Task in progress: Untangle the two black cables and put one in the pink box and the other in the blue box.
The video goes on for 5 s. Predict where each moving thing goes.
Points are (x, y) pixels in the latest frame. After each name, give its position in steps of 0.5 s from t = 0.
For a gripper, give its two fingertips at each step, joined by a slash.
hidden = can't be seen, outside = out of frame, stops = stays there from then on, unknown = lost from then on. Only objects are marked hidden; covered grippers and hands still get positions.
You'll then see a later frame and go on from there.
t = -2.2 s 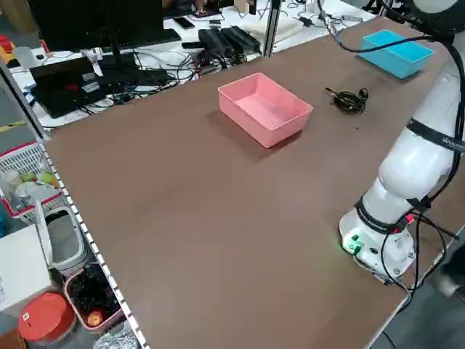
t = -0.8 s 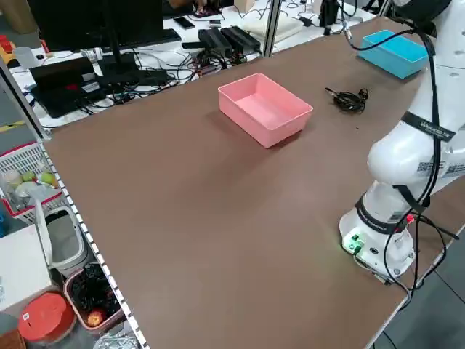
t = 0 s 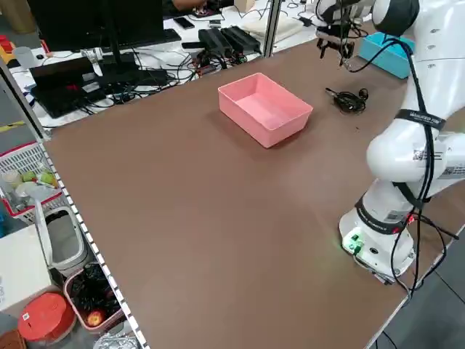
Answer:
black cable bundle: (349, 100) (349, 100) (349, 100) (349, 100) (349, 100) (349, 100) (351, 90) (353, 77) (358, 67) (365, 57) (366, 55)
black robot gripper: (321, 58)/(341, 65) (327, 73)/(346, 79) (329, 86)/(347, 92) (329, 93)/(346, 99) (332, 96)/(344, 100) (334, 98)/(343, 102) (337, 87)/(343, 90) (339, 73)/(345, 75) (344, 63)/(350, 65) (350, 54)/(356, 56) (351, 52)/(357, 54)

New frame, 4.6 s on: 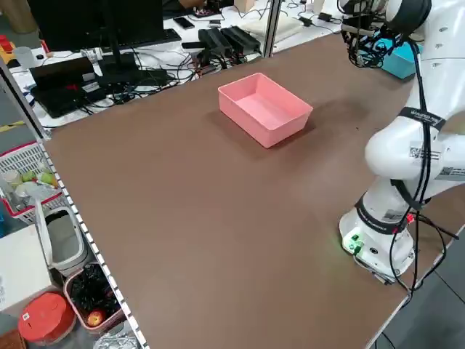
black cable bundle: (366, 55) (366, 55) (366, 55) (365, 55) (359, 55) (345, 61) (321, 73) (297, 87) (273, 102) (254, 113) (254, 113)
black robot gripper: (351, 52)/(357, 55) (351, 52)/(357, 54) (350, 51)/(356, 54) (350, 51)/(356, 53) (344, 51)/(350, 53) (330, 55)/(336, 57) (307, 64)/(313, 67) (285, 72)/(294, 76) (264, 80)/(275, 85) (257, 82)/(270, 88) (306, 66)/(318, 68)

